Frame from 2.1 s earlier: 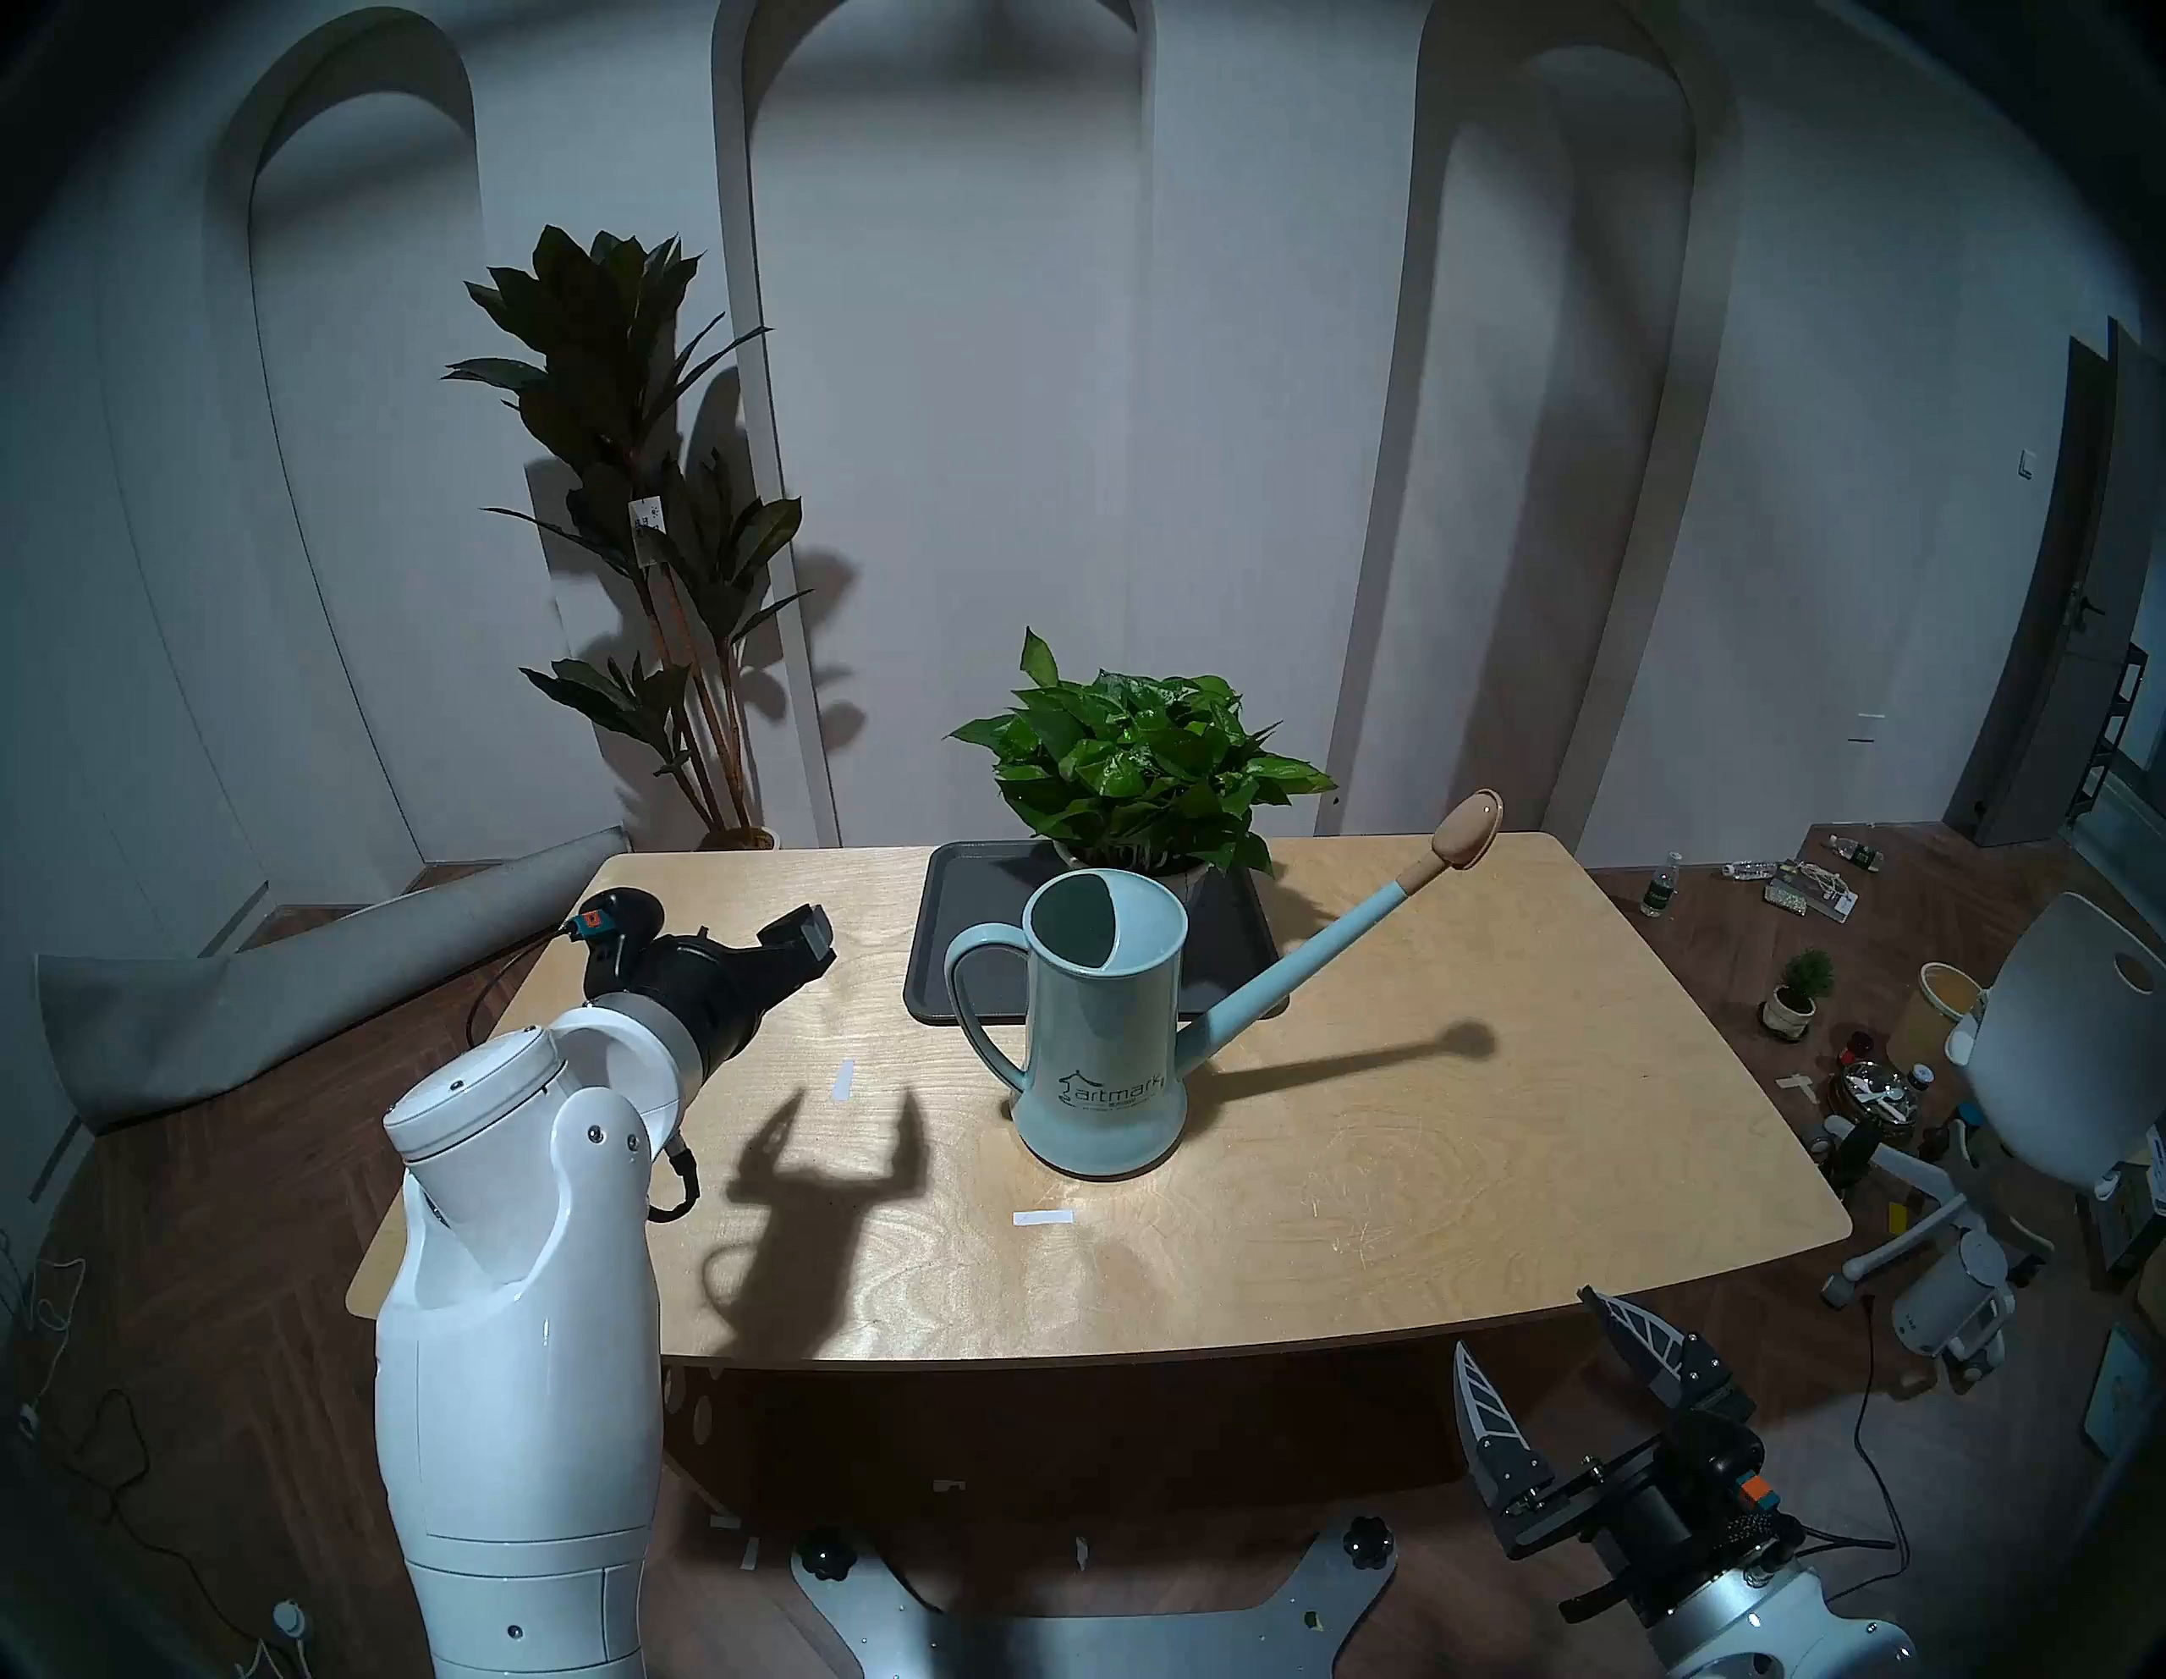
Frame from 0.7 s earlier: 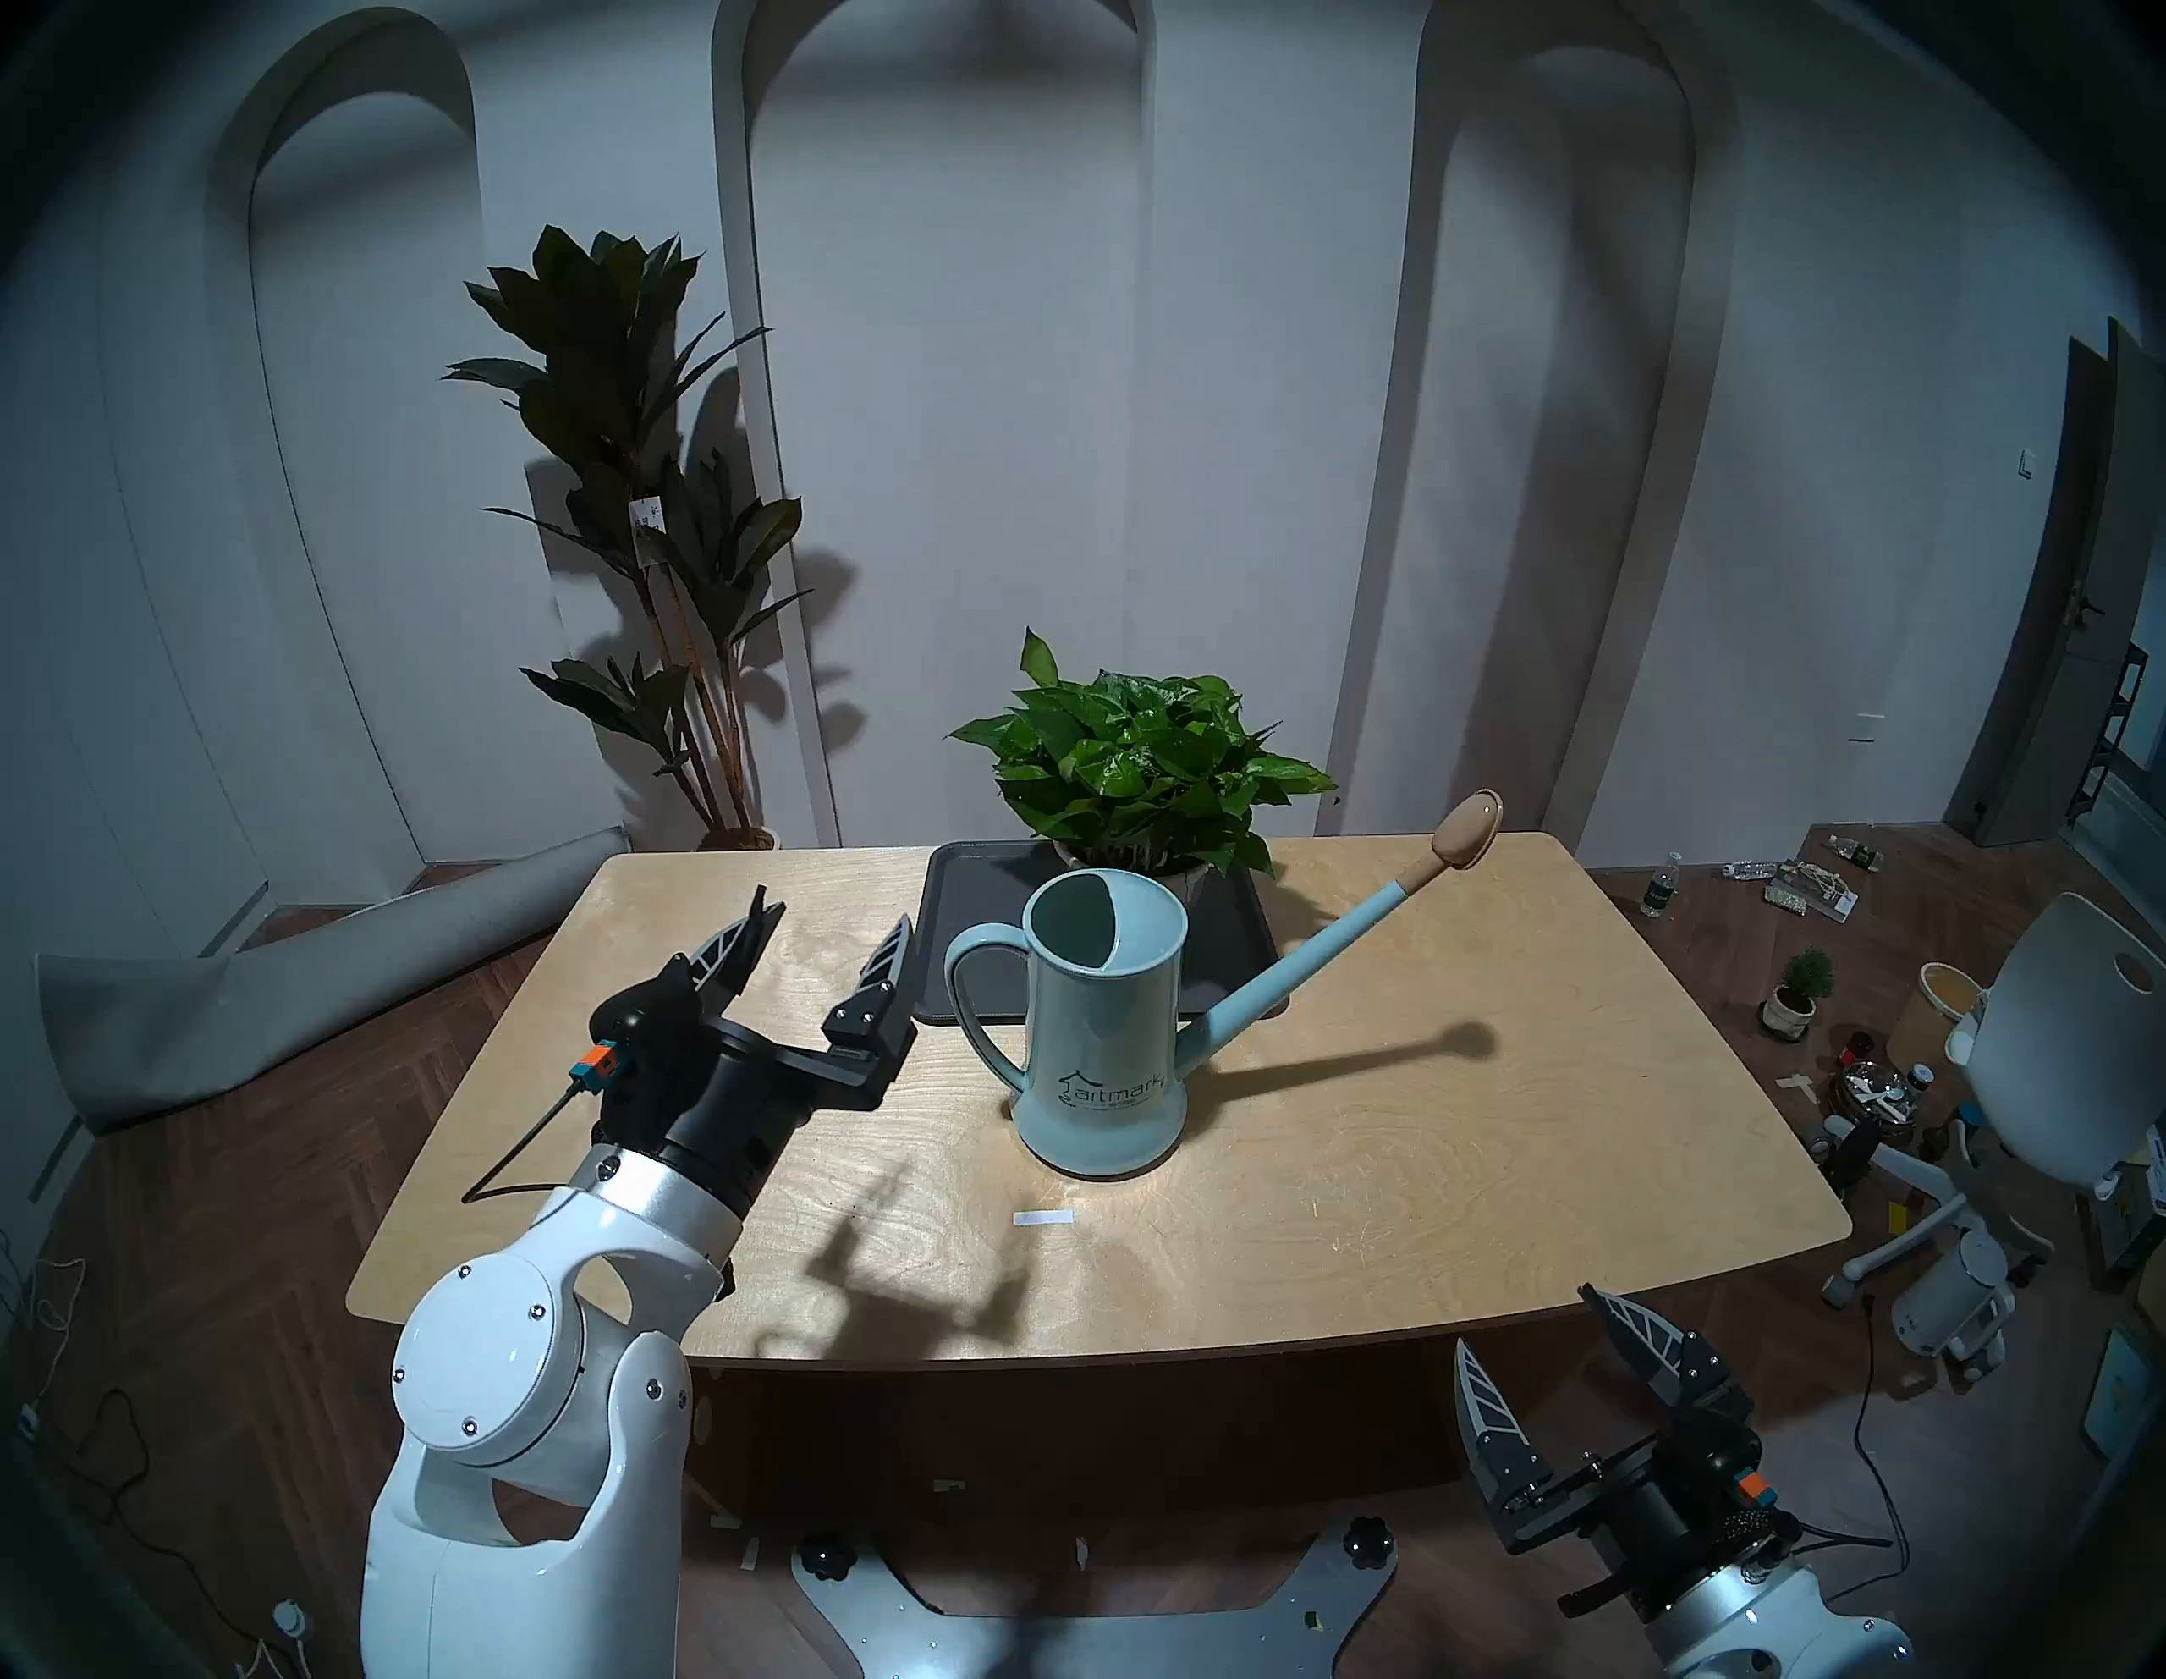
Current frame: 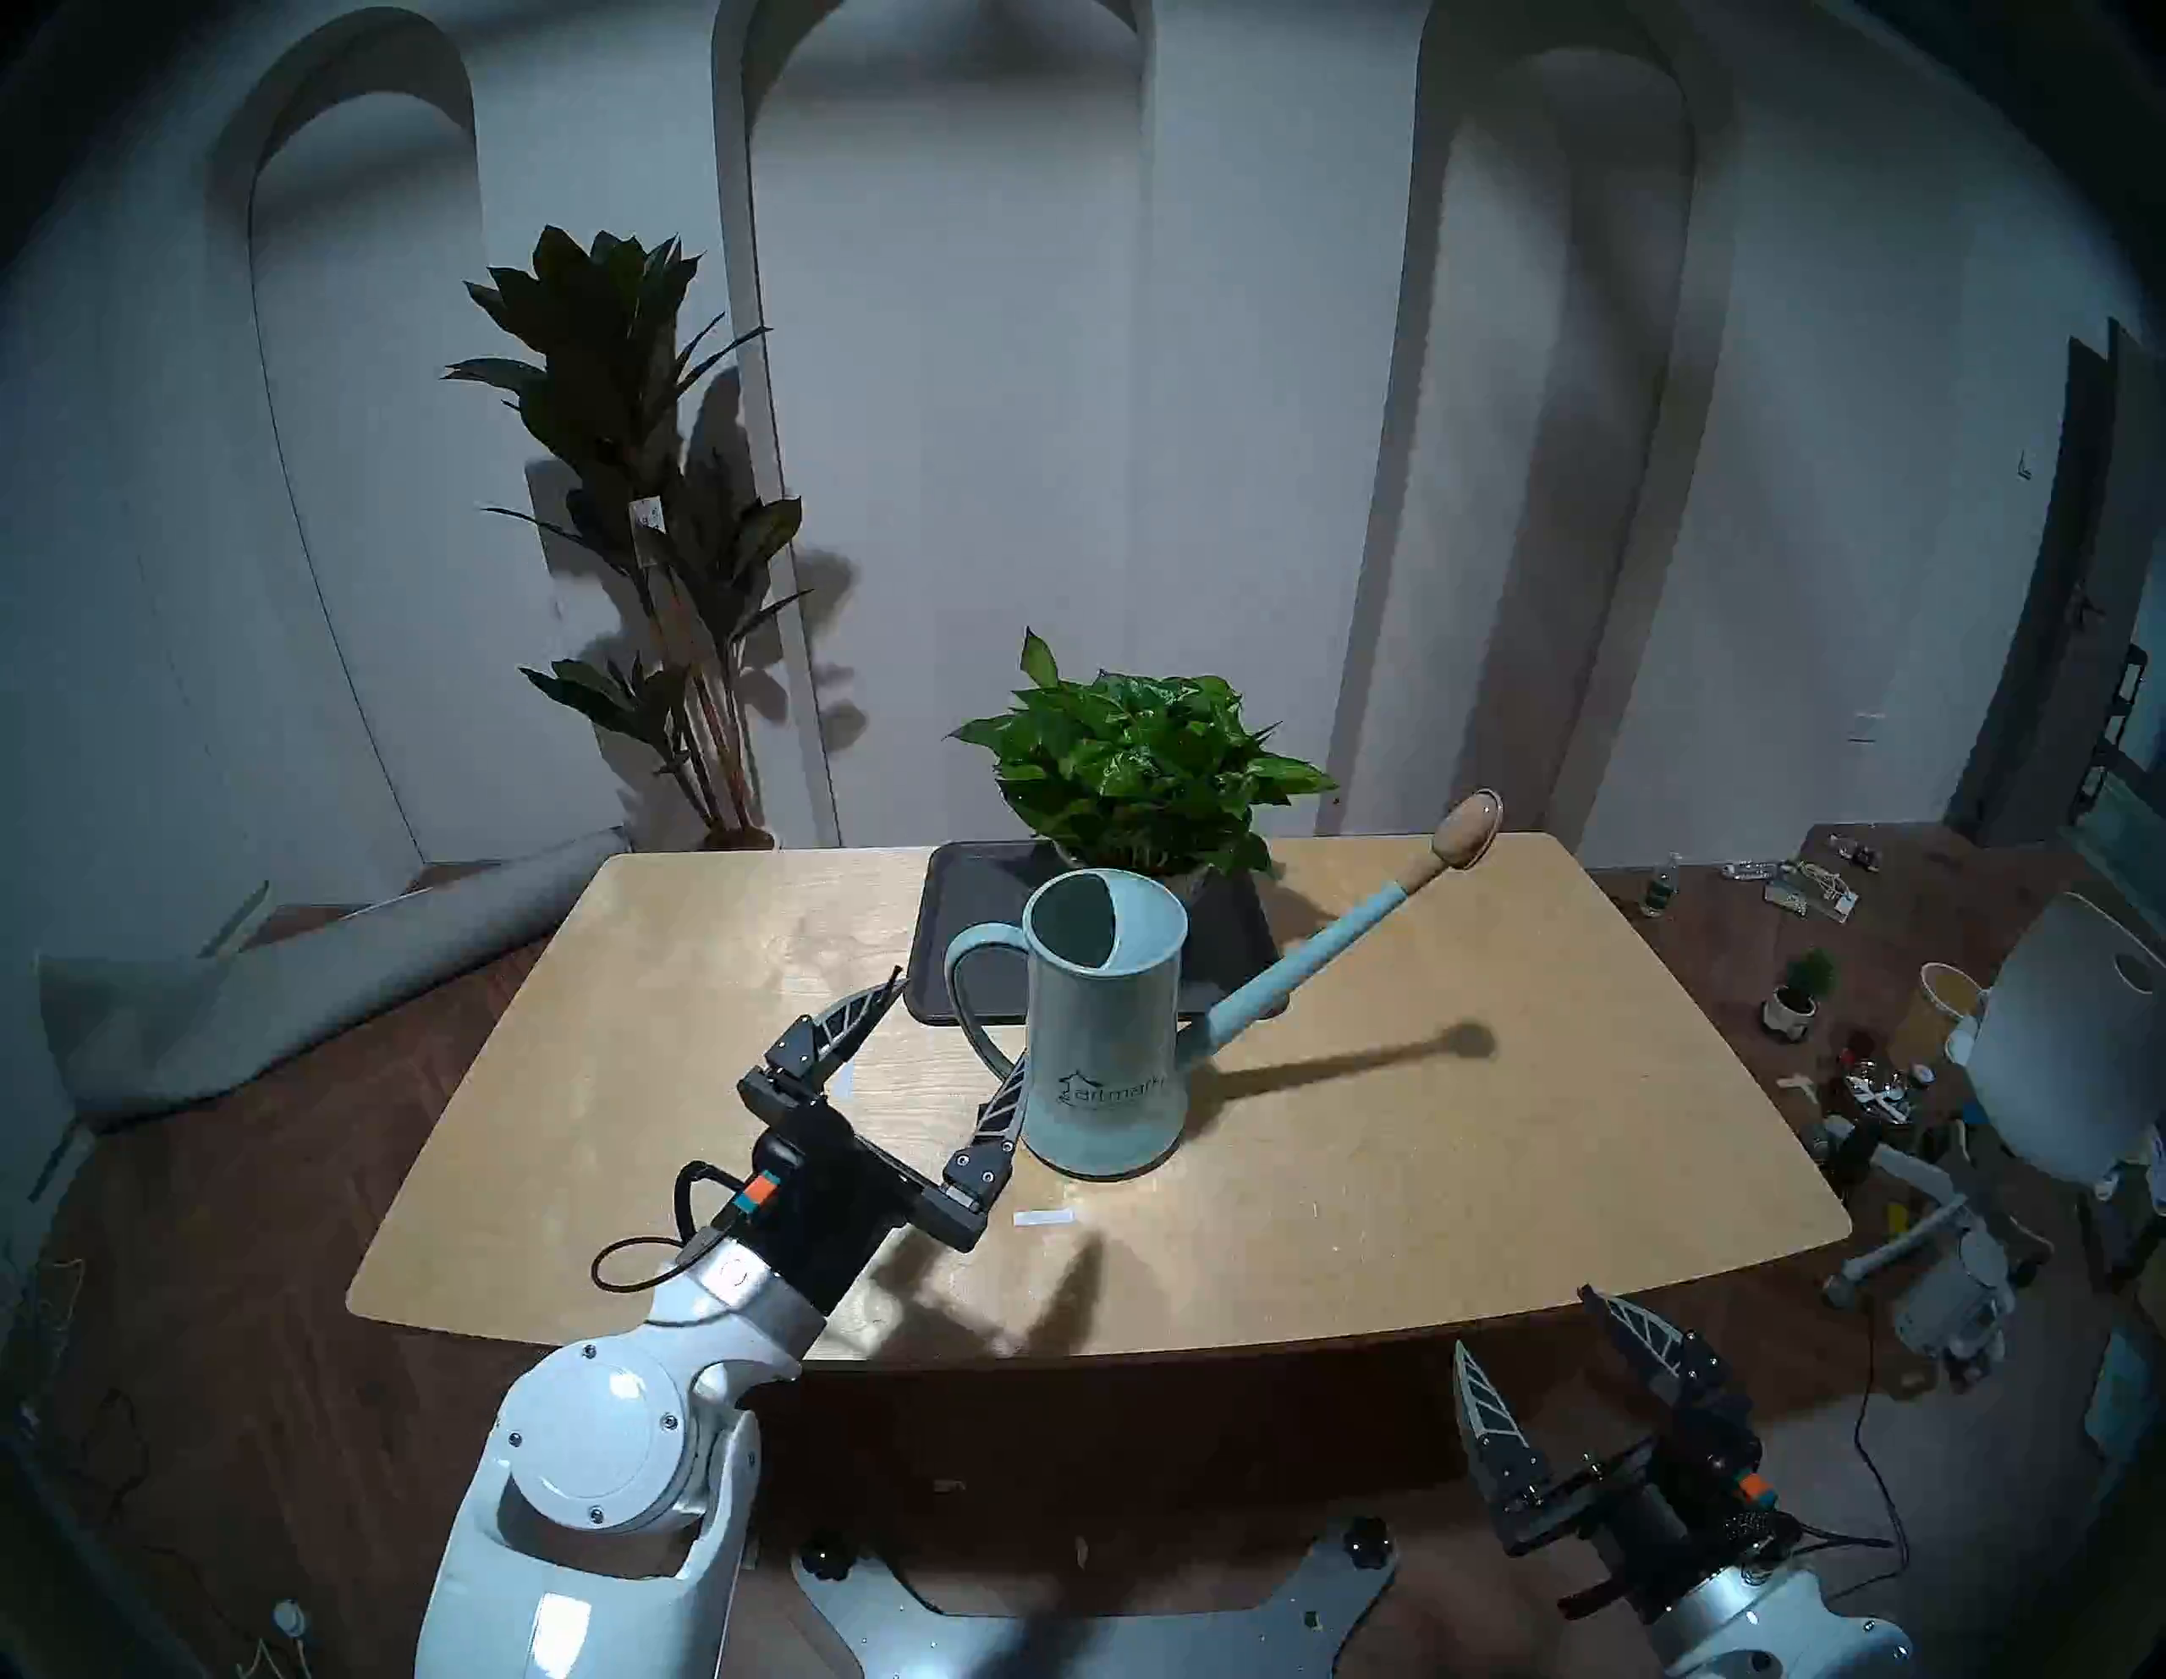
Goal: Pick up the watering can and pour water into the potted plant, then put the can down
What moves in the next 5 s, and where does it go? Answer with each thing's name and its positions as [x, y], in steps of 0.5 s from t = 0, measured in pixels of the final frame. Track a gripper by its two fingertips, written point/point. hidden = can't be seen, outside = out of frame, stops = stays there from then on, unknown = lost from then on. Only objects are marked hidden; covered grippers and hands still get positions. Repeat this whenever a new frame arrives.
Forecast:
robot's left gripper: [907, 988]/[1019, 1054] [858, 934]/[974, 980] [876, 999]/[993, 1040] [911, 1006]/[1025, 1037] [885, 965]/[996, 981] [871, 935]/[983, 946] [893, 942]/[1003, 957] [914, 936]/[1019, 954] [887, 905]/[989, 917] [935, 914]/[1012, 919] [943, 917]/[961, 916]

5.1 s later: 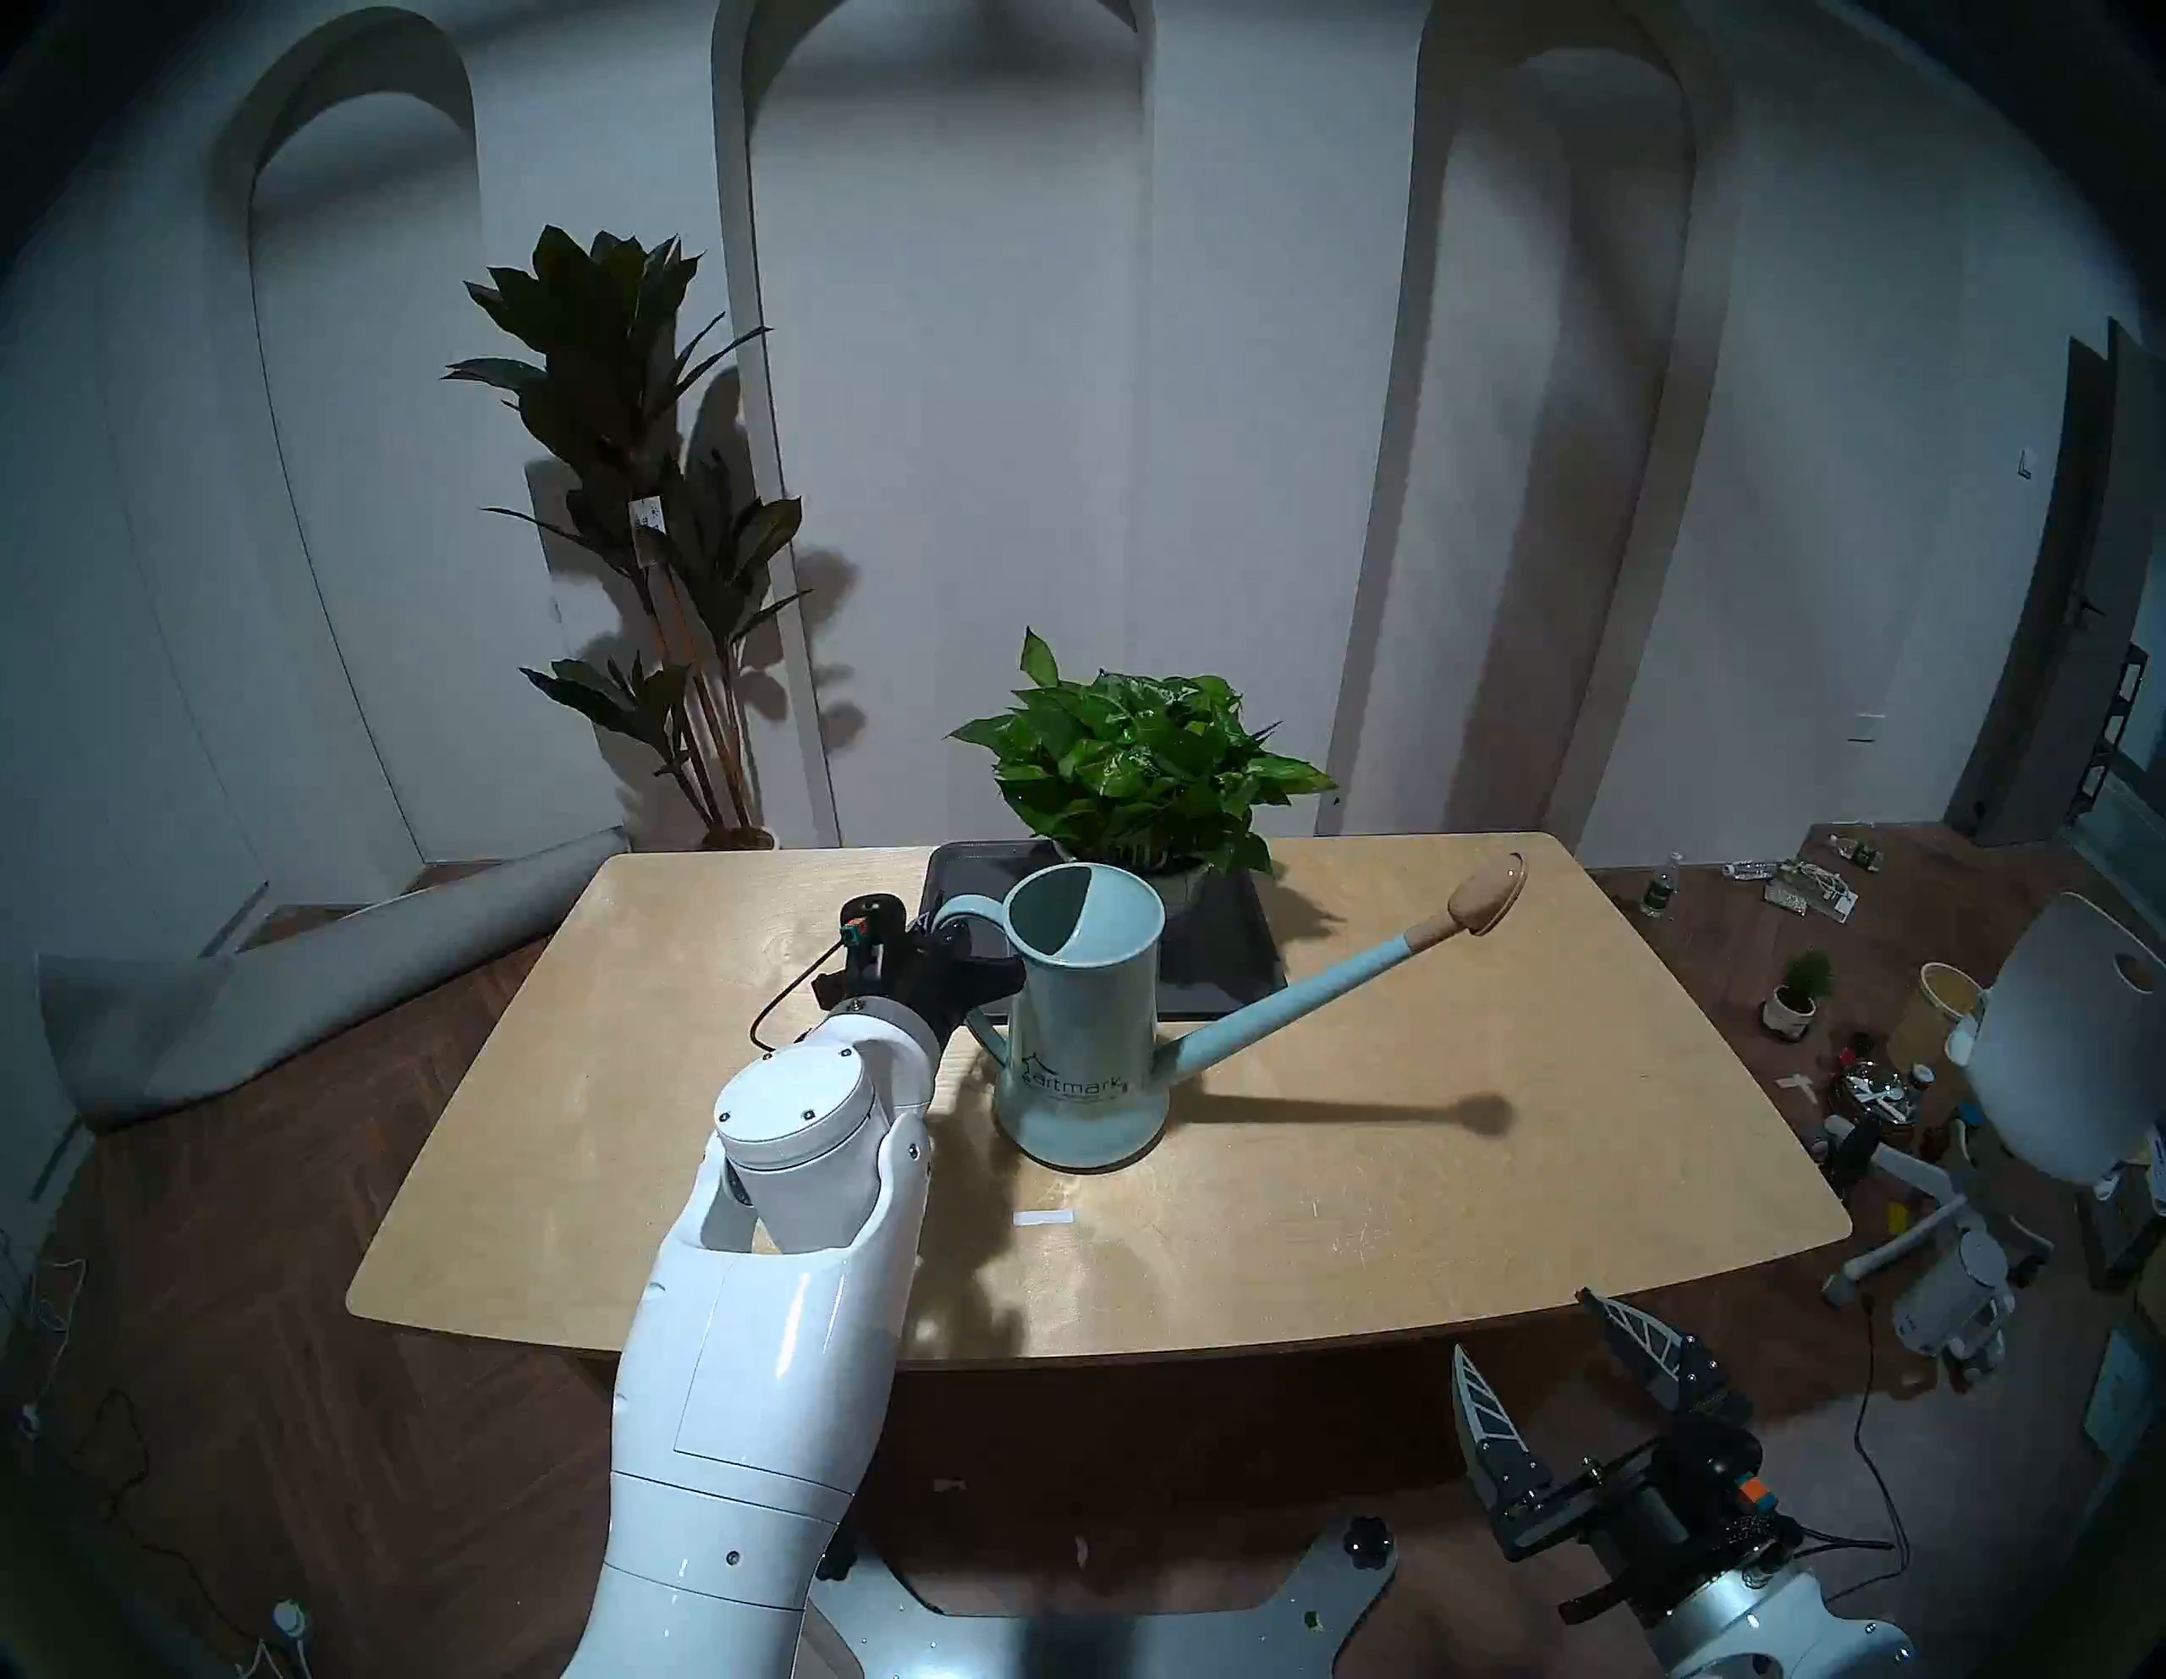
light blue watering can: [1137, 1009] [1144, 1002] [1090, 995] [1046, 988] [1018, 943] [989, 898] [961, 853] [930, 850] [948, 825] [917, 792] [872, 753]
robot's left gripper: [942, 913]/[952, 912] [949, 905]/[958, 903] [902, 894]/[910, 892] [861, 883]/[869, 879] [807, 836]/[814, 832] [791, 778]/[799, 774] [766, 748]/[774, 744] [737, 749]/[745, 745] [769, 710]/[777, 707] [733, 677]/[741, 674] [671, 628]/[680, 625]

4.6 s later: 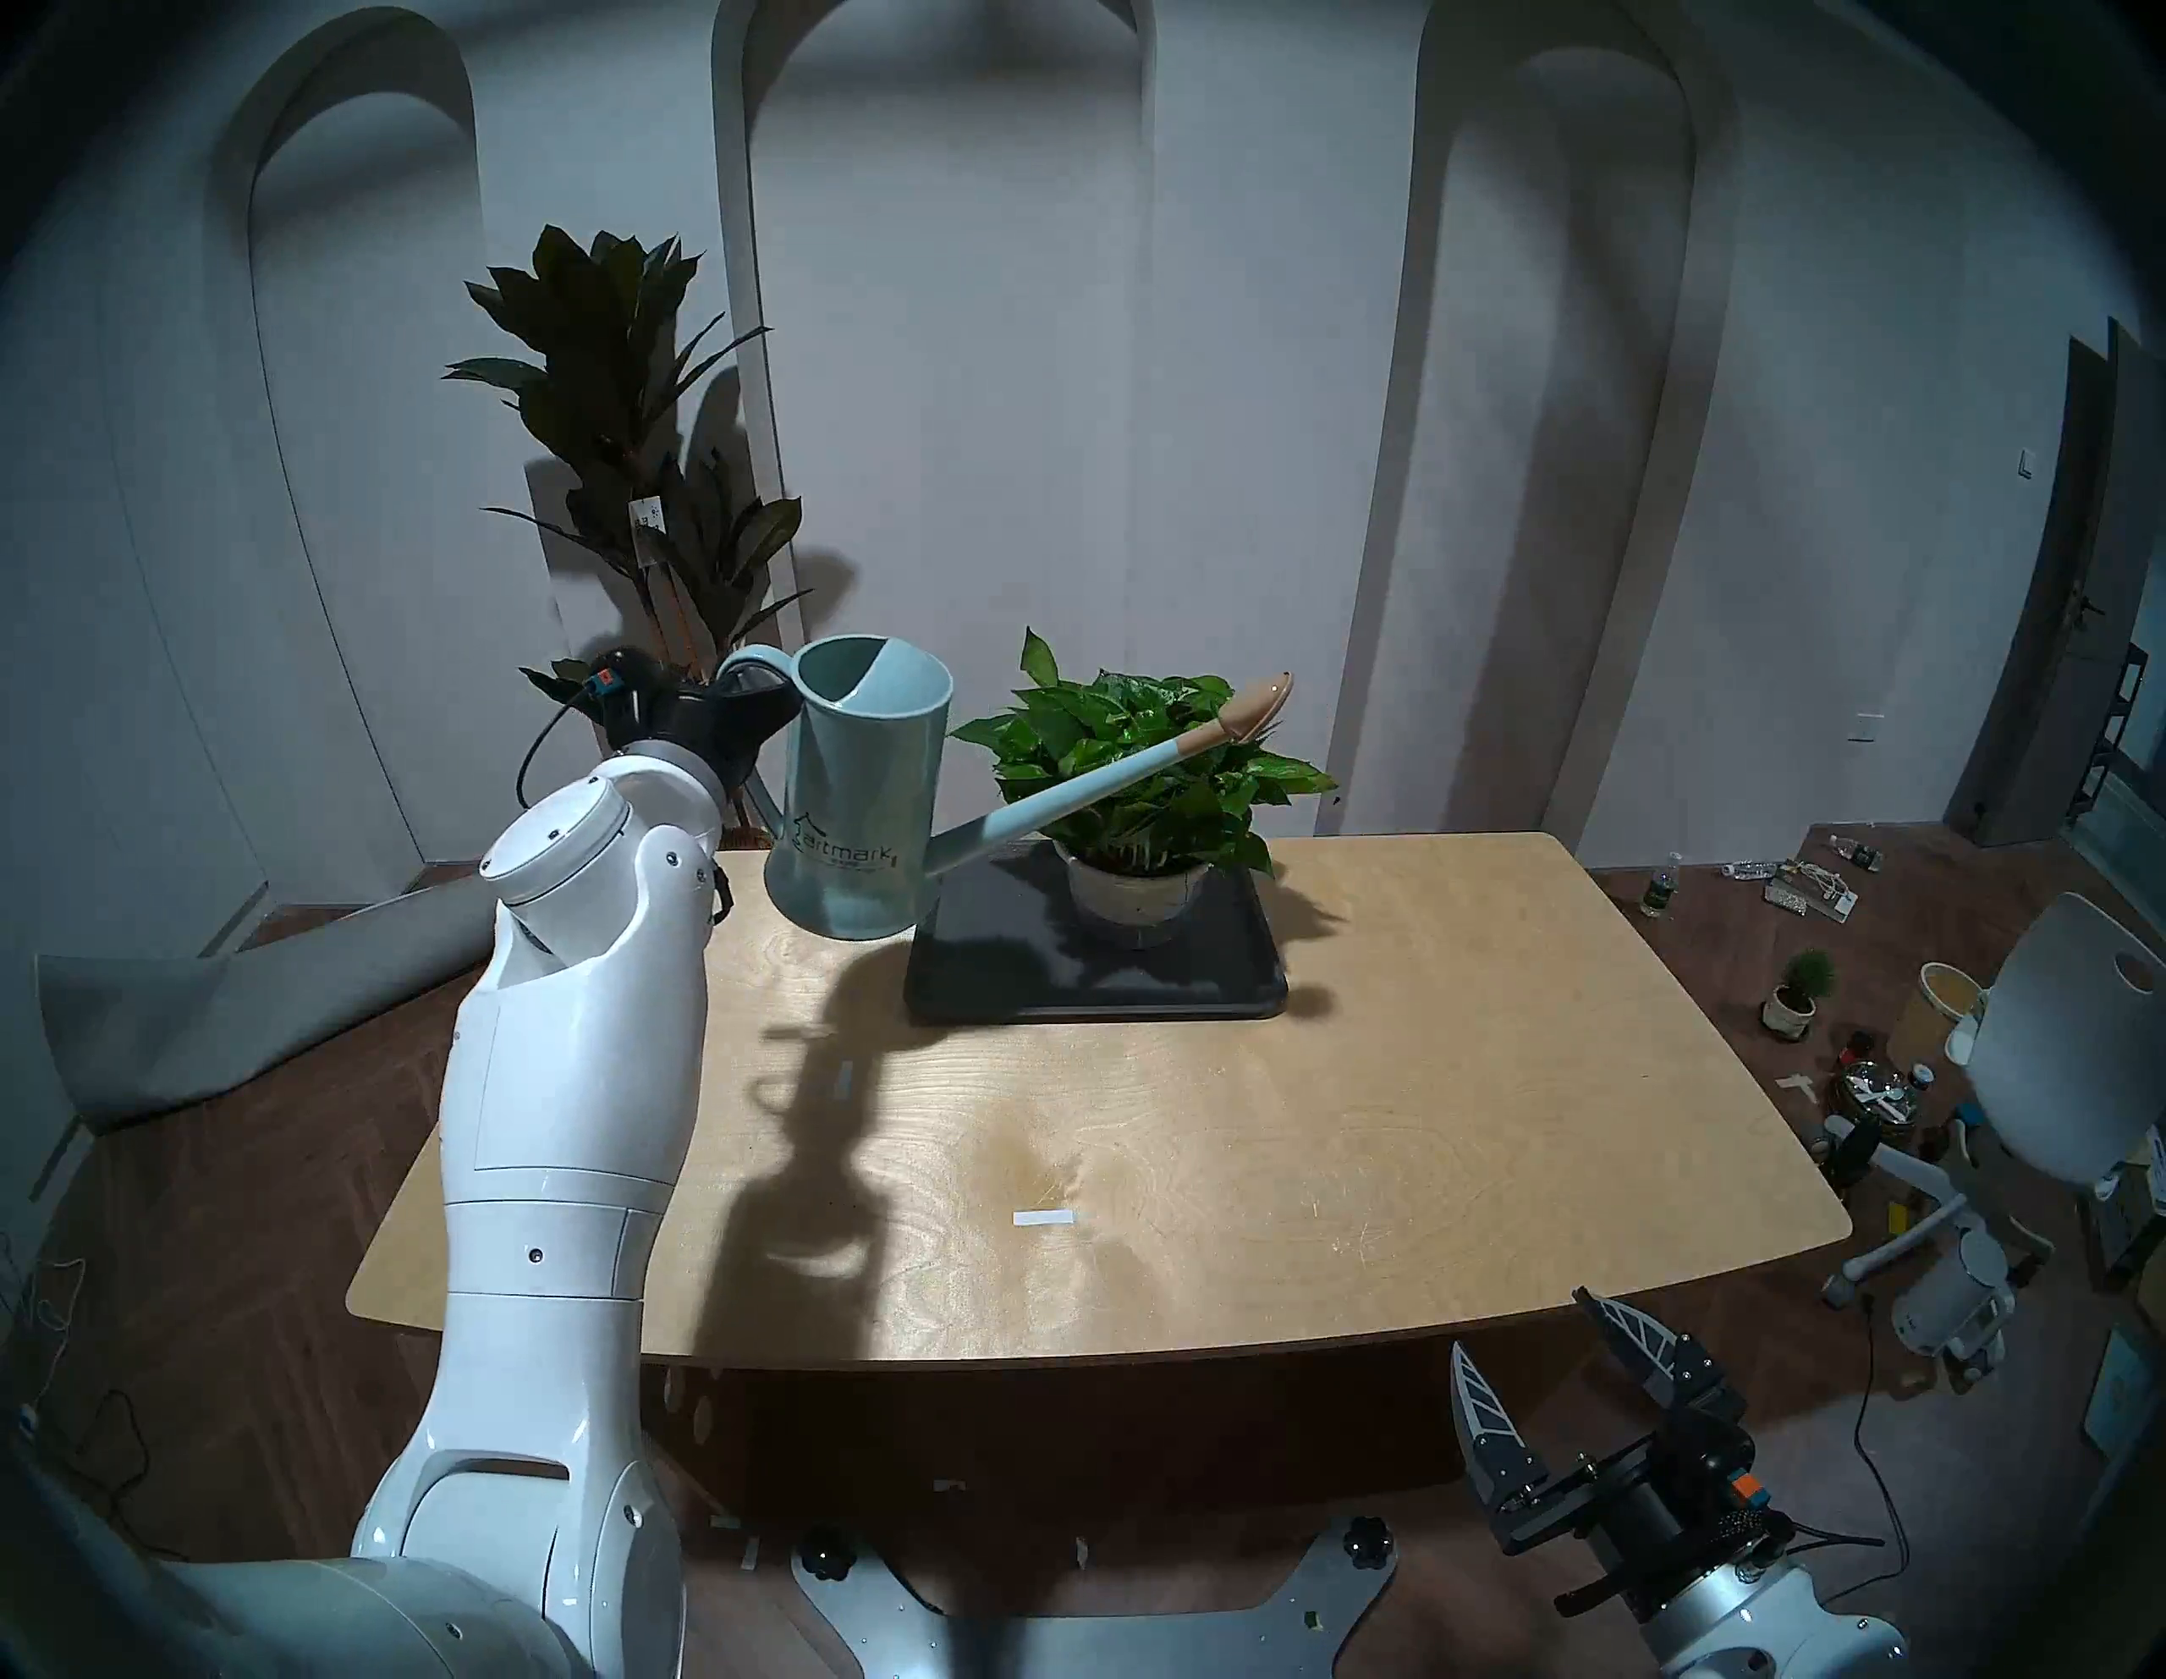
light blue watering can: [907, 785] [863, 745] [860, 738] [852, 708] [844, 678] [822, 648] [812, 632] [820, 611] [827, 583] [836, 556] [857, 532]
robot's left gripper: [718, 669]/[726, 665] [669, 621]/[677, 617] [671, 606]/[680, 603] [631, 581]/[641, 578] [648, 536]/[658, 534] [626, 487]/[636, 485] [612, 464]/[622, 464] [649, 433]/[660, 434] [632, 371]/[643, 373] [658, 337]/[669, 339] [699, 317]/[709, 319]

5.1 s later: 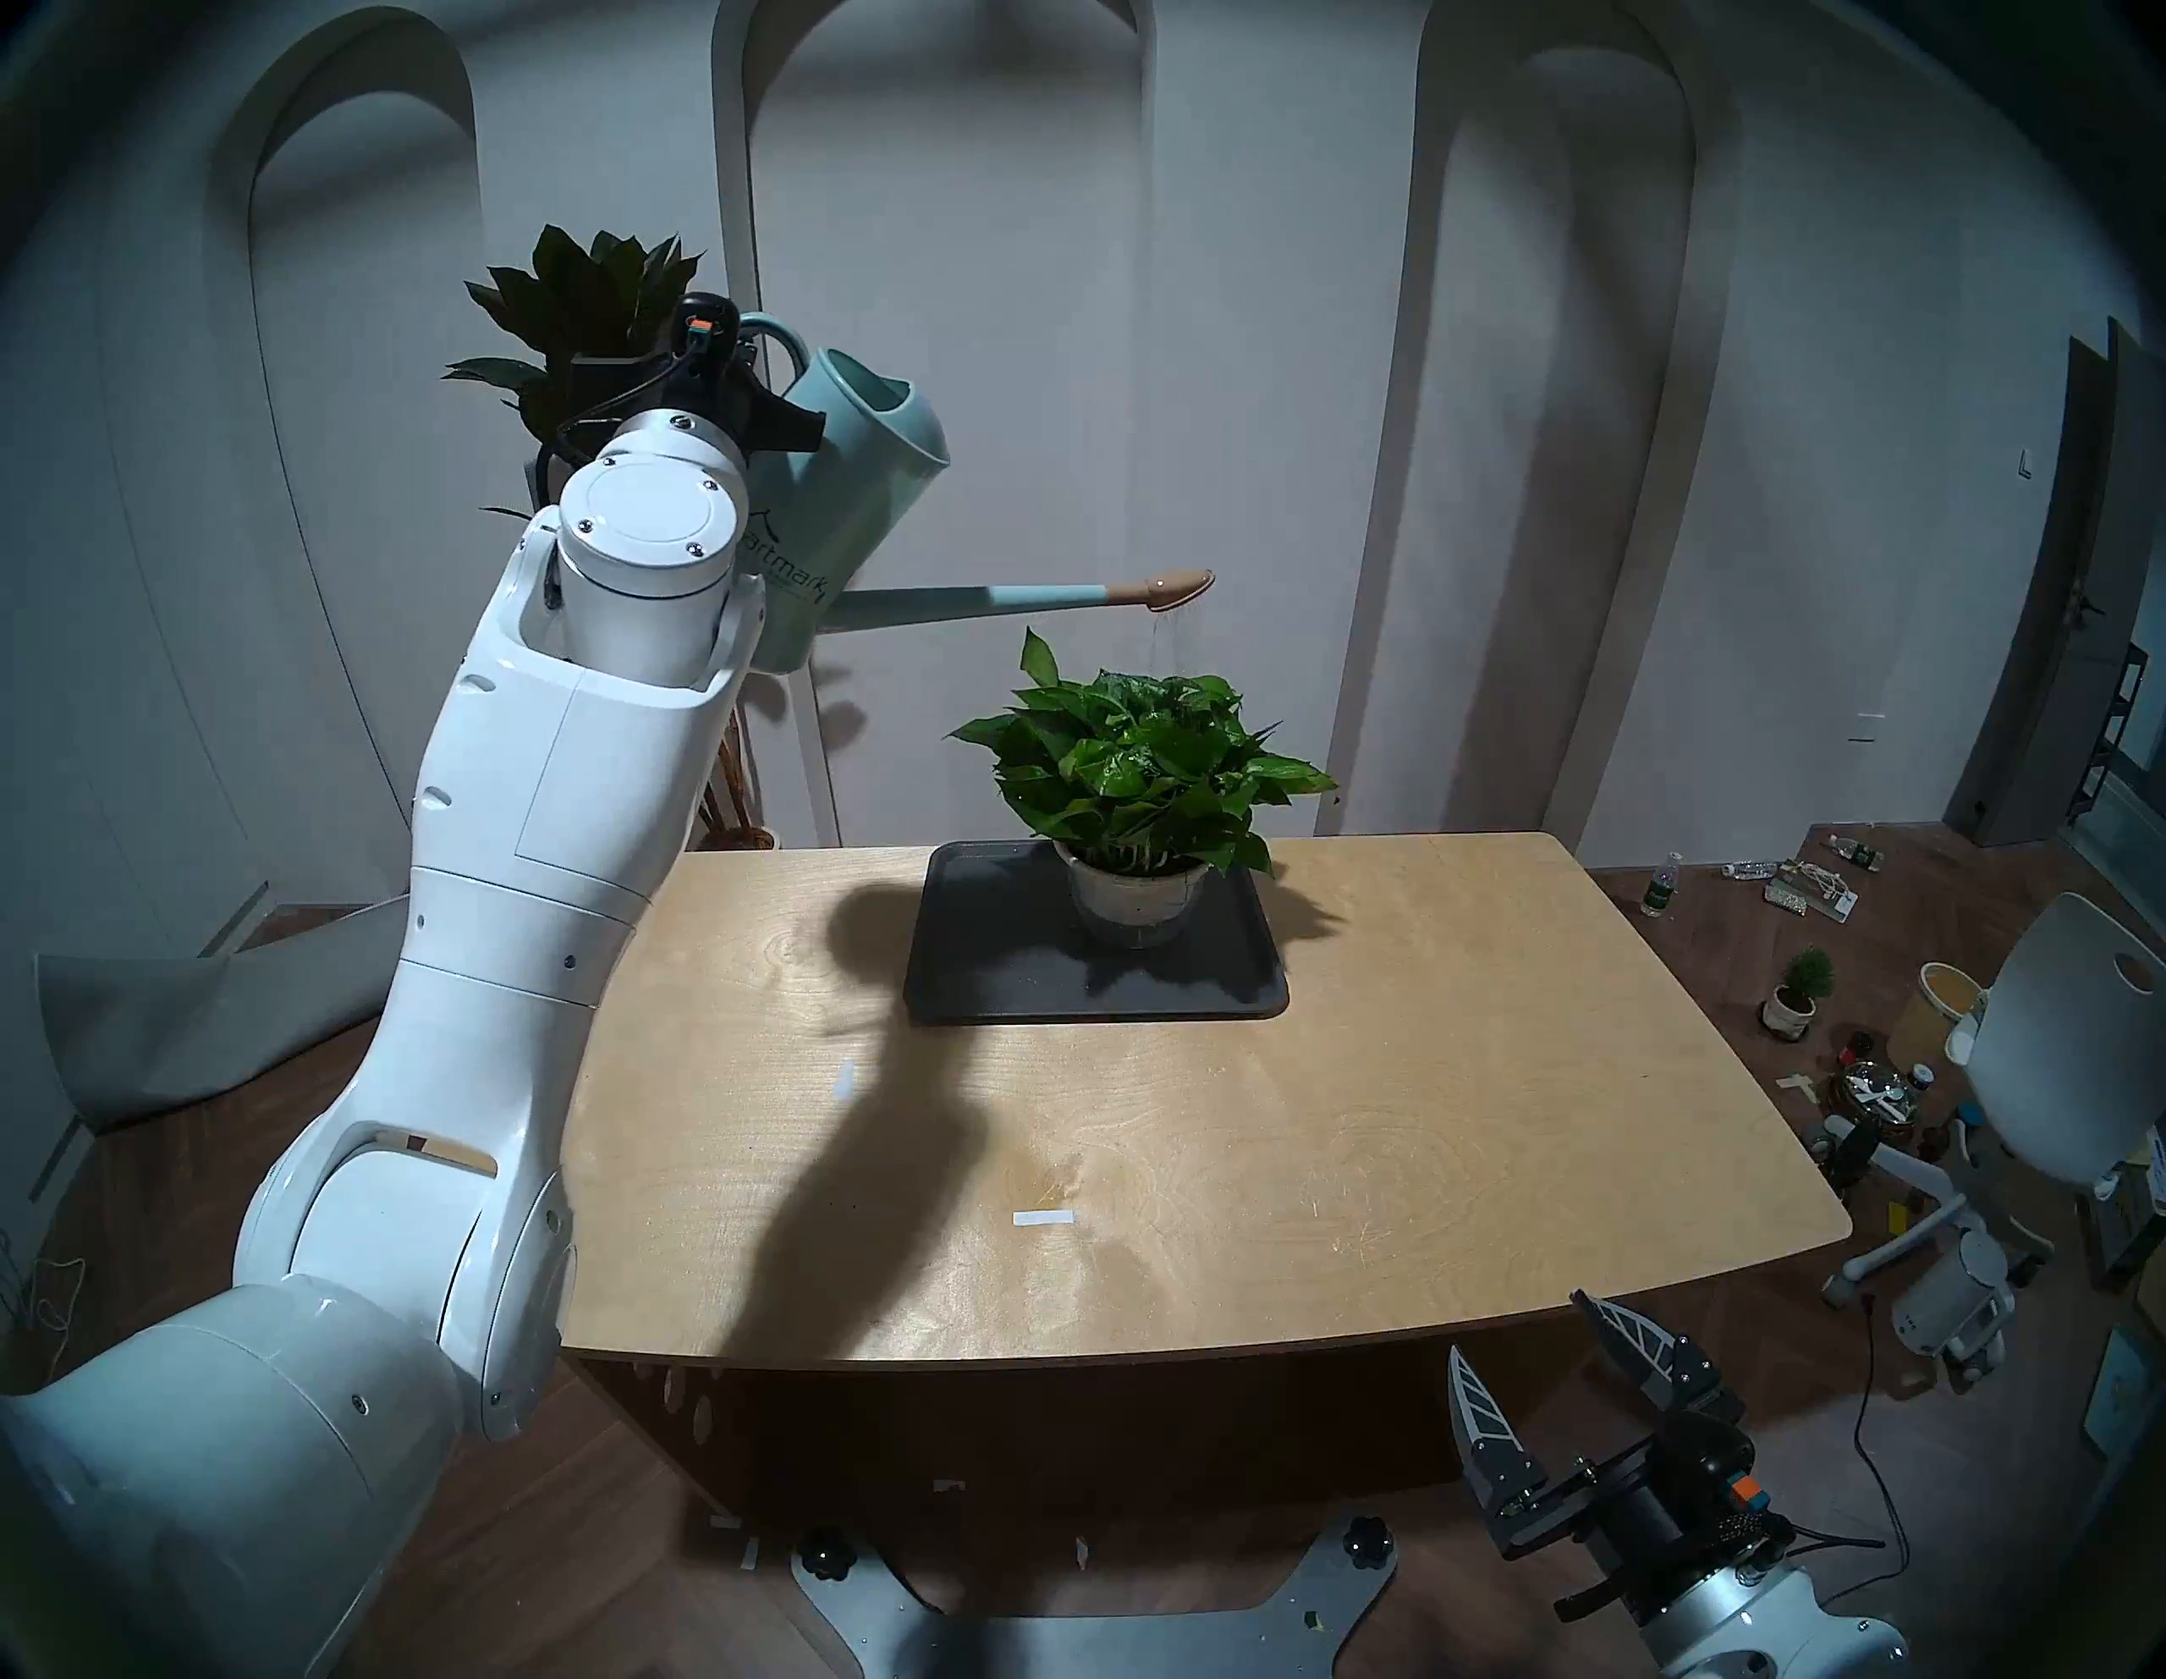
light blue watering can: [863, 528] [870, 508] [839, 515] [842, 500] [833, 560] [830, 637] [850, 699] [800, 737] [757, 833] [714, 930] [714, 976]
robot's left gripper: [702, 312]/[713, 315] [711, 290]/[721, 293] [693, 294]/[703, 298] [695, 272]/[705, 276] [674, 283]/[685, 288] [661, 469]/[670, 470] [675, 572]/[682, 569] [592, 640]/[598, 635] [517, 761]/[521, 756] [512, 865]/[516, 861] [516, 920]/[520, 917]

